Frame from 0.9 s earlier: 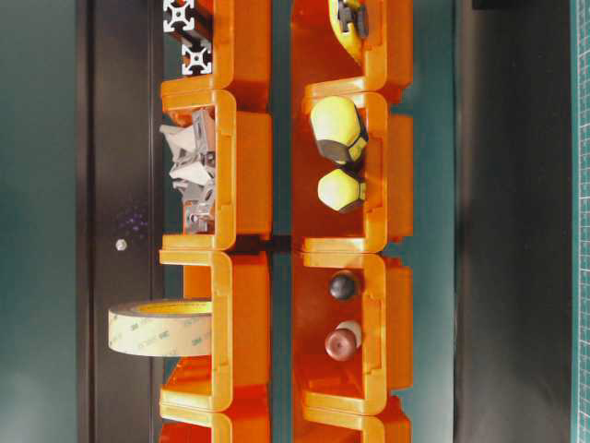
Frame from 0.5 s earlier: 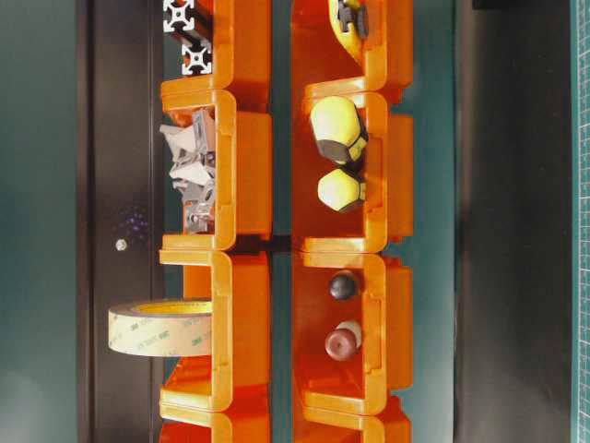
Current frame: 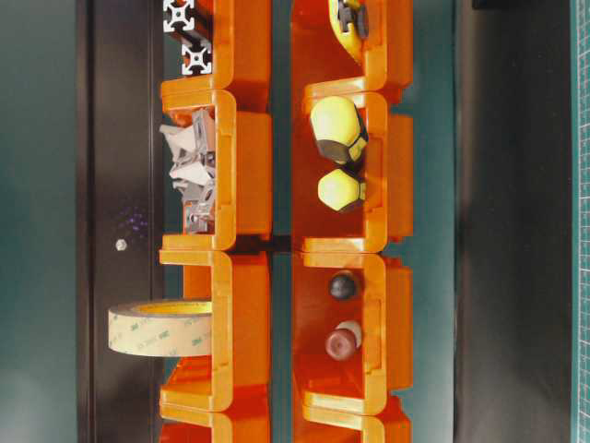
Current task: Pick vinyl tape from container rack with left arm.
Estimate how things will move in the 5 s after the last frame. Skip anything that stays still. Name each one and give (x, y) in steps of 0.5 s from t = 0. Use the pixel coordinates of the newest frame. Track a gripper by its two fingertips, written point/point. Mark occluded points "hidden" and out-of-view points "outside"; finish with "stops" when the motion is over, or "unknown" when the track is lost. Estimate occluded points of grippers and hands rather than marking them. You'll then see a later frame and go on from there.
red vinyl tape roll: (192, 437) (192, 437) (192, 437) (192, 437) (192, 437) (141, 437) (174, 369) (209, 300) (360, 283) (540, 280) hidden
black robot gripper: outside outside outside outside outside outside outside (190, 292)/(226, 312) (349, 294)/(370, 319) (546, 297)/(550, 328) (556, 259)/(585, 303)

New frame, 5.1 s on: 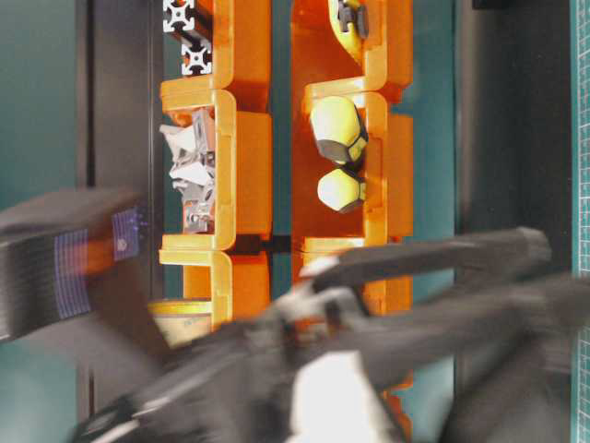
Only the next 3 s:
black robot gripper: (546, 247)/(584, 295) (214, 390)/(228, 403) outside outside outside outside outside

